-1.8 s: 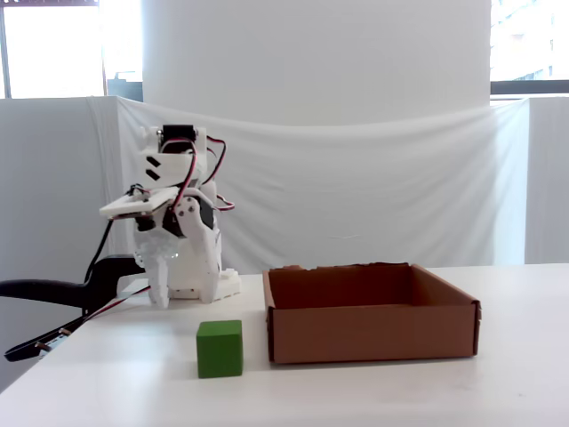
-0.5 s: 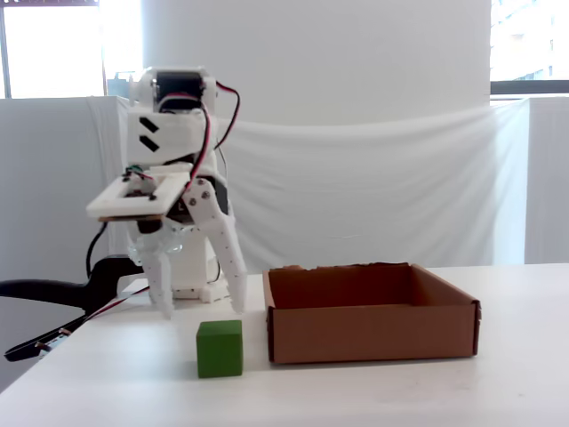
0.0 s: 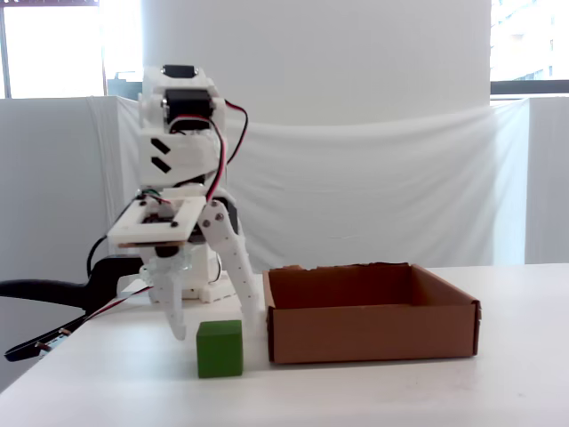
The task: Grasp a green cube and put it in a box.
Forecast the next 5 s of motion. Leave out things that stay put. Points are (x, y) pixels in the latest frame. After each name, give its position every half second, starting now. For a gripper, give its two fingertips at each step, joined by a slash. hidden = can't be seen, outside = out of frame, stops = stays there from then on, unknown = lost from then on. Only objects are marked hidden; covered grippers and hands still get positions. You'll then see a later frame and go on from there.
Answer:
green cube: (220, 349) (220, 349) (219, 329) (219, 310) (219, 291) (270, 282) (321, 273) (326, 287) (321, 302) stops
white gripper: (180, 338)/(252, 331) (189, 351)/(252, 343) (191, 335)/(250, 328) (194, 319)/(248, 313) (196, 302)/(246, 297) (249, 293)/(294, 286) (303, 283)/(342, 275) (312, 278)/(353, 268) (293, 268)/(339, 258) (215, 274)/(261, 269) (175, 305)/(215, 304)

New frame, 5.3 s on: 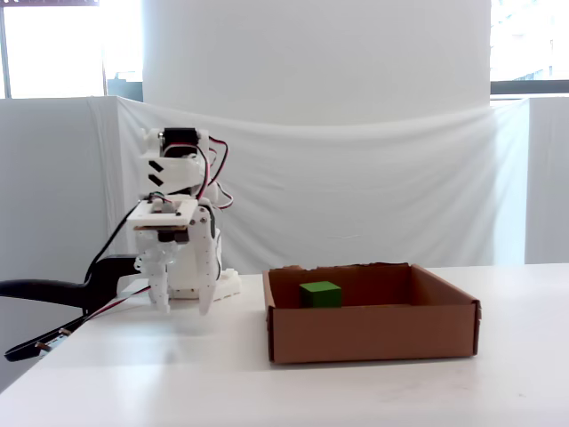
white gripper: (165, 311)/(204, 313) (163, 307)/(201, 305) (165, 307)/(203, 305) (170, 306)/(212, 300) stops

